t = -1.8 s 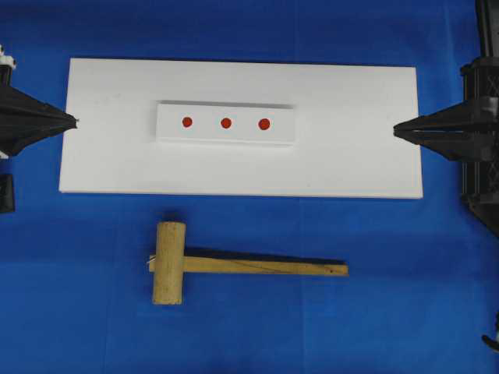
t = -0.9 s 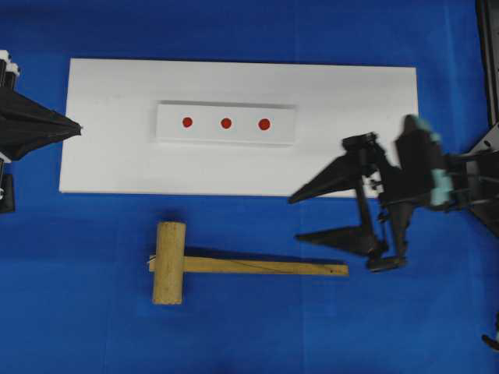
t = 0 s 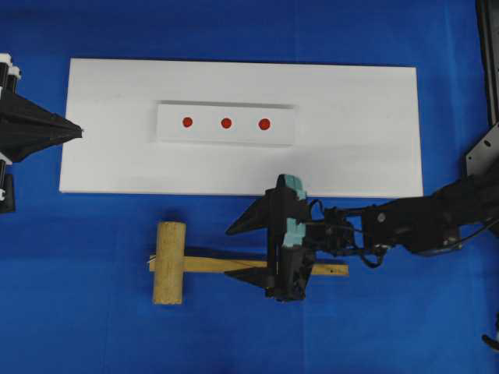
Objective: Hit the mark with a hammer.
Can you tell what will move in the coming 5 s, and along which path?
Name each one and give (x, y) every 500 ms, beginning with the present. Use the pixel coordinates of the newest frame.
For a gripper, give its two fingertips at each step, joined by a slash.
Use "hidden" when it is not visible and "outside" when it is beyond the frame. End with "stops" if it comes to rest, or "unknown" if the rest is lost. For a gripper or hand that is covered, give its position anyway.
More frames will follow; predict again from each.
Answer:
wooden mallet hammer: (248, 266) (248, 266) (252, 268) (261, 246) (267, 206) (270, 164) (270, 140) (264, 131) (257, 123) stops
left gripper: (83, 129)/(83, 136) (83, 130)/(83, 137) (82, 130)/(82, 137) (81, 130)/(81, 137) (81, 129)/(81, 136) (80, 129)/(80, 136) (80, 128)/(80, 135) (80, 126)/(80, 133) (79, 123)/(79, 130) (82, 105)/(78, 146) (105, 96)/(103, 141)
right gripper: (226, 232)/(225, 273) (219, 241)/(217, 280) (222, 257)/(221, 279) (227, 239)/(227, 256) (229, 198)/(229, 216) (231, 158)/(231, 174) (231, 132)/(231, 151) (225, 123)/(227, 142) (219, 113)/(222, 134) stops

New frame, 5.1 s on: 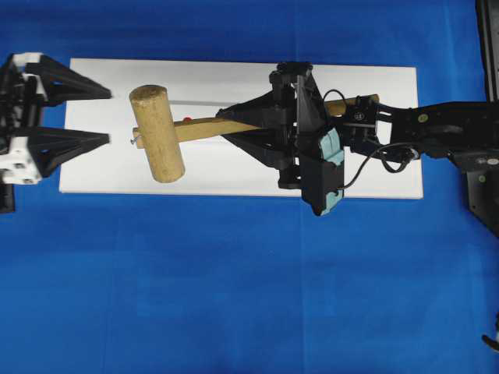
wooden mallet hammer: (255, 124) (255, 124) (254, 121) (253, 121) (252, 125) (251, 130) (250, 133) (249, 133) (249, 133) (277, 126) (290, 114)
left gripper: (111, 95)/(110, 139) (159, 91)/(163, 130) (179, 96)/(184, 124) (180, 100)/(184, 124) (180, 100)/(183, 129) (179, 102)/(181, 135) (179, 105)/(179, 138) (176, 103)/(177, 141) (172, 98)/(173, 147) (138, 97)/(138, 149) (92, 96)/(92, 149)
right gripper: (216, 115)/(221, 136) (216, 115)/(221, 136) (215, 112)/(219, 132) (216, 110)/(220, 135) (223, 110)/(225, 149) (227, 111)/(227, 157) (228, 116)/(226, 150) (230, 121)/(227, 142) (232, 125)/(229, 139) (261, 119)/(257, 133) (279, 107)/(273, 121)

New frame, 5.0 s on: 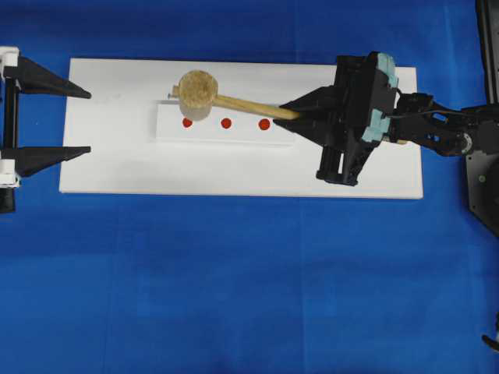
wooden mallet hammer: (290, 114) (281, 120) (273, 127) (276, 126) (299, 113) (312, 112) (313, 119) (328, 118) (351, 116) (347, 131) (352, 122)
right gripper: (279, 107)/(274, 121) (273, 115)/(268, 128) (268, 122)/(262, 135) (273, 121)/(266, 134) (293, 108)/(284, 122) (304, 107)/(295, 121) (305, 114)/(296, 128) (319, 112)/(309, 127) (343, 111)/(332, 126) (338, 126)/(330, 139) (343, 116)/(333, 130)

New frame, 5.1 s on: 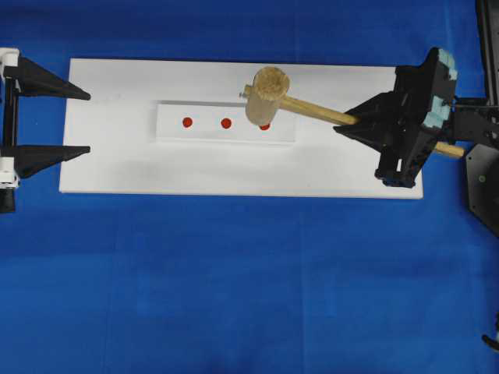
wooden mallet hammer: (353, 119) (311, 128) (263, 137) (262, 137) (262, 137) (262, 137) (262, 138) (251, 144) (245, 142) (243, 145) (242, 153)
left gripper: (91, 97)/(91, 149) (91, 97)/(91, 149) (91, 94)/(92, 146) (126, 93)/(129, 144) (176, 97)/(179, 142) (192, 103)/(195, 137) (195, 104)/(198, 136) (187, 108)/(191, 137) (179, 115)/(186, 129) (181, 127)/(183, 132) (181, 134)/(182, 140)
right gripper: (344, 114)/(334, 128) (300, 122)/(292, 136) (252, 132)/(247, 146) (252, 132)/(246, 146) (252, 132)/(246, 146) (252, 132)/(246, 146) (251, 132)/(246, 147) (248, 124)/(243, 162) (242, 127)/(242, 173) (238, 129)/(240, 174) (234, 134)/(236, 173)

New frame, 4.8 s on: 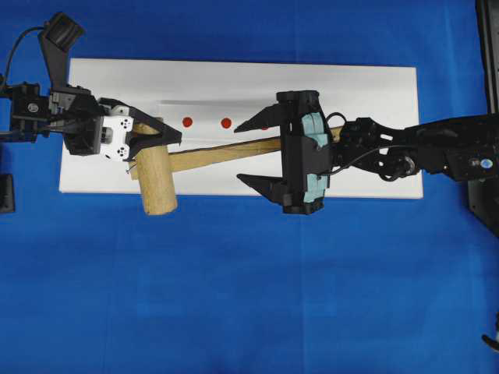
wooden mallet hammer: (242, 152) (241, 155) (241, 157) (273, 153) (290, 153) (280, 180) (266, 213) (256, 234) (249, 247) (241, 260) (239, 263)
left gripper: (181, 134)/(182, 139) (181, 134)/(181, 140) (181, 135)/(181, 141) (136, 125)/(143, 139) (101, 112)/(108, 140) (96, 104)/(100, 142) (98, 98)/(99, 145) (98, 95)/(99, 145) stops
right gripper: (234, 131)/(236, 175) (233, 140)/(236, 168) (234, 145)/(236, 164) (264, 143)/(266, 161) (280, 143)/(281, 161) (273, 170)/(273, 188) (261, 203)/(261, 221) (251, 224)/(252, 242) (243, 238)/(244, 255) (236, 251)/(236, 268) (234, 254)/(234, 270)

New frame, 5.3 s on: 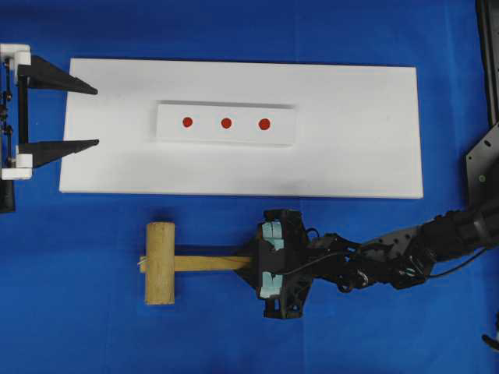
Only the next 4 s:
left gripper: (97, 92)/(99, 142) (97, 92)/(99, 142) (97, 92)/(98, 142) (97, 95)/(98, 145) (93, 98)/(93, 148) (77, 102)/(77, 151) (70, 105)/(70, 154) stops
right gripper: (234, 254)/(234, 270) (236, 244)/(236, 278) (244, 220)/(245, 266) (297, 166)/(297, 215) (358, 122)/(354, 170) (378, 118)/(371, 162) (381, 121)/(375, 163) stops

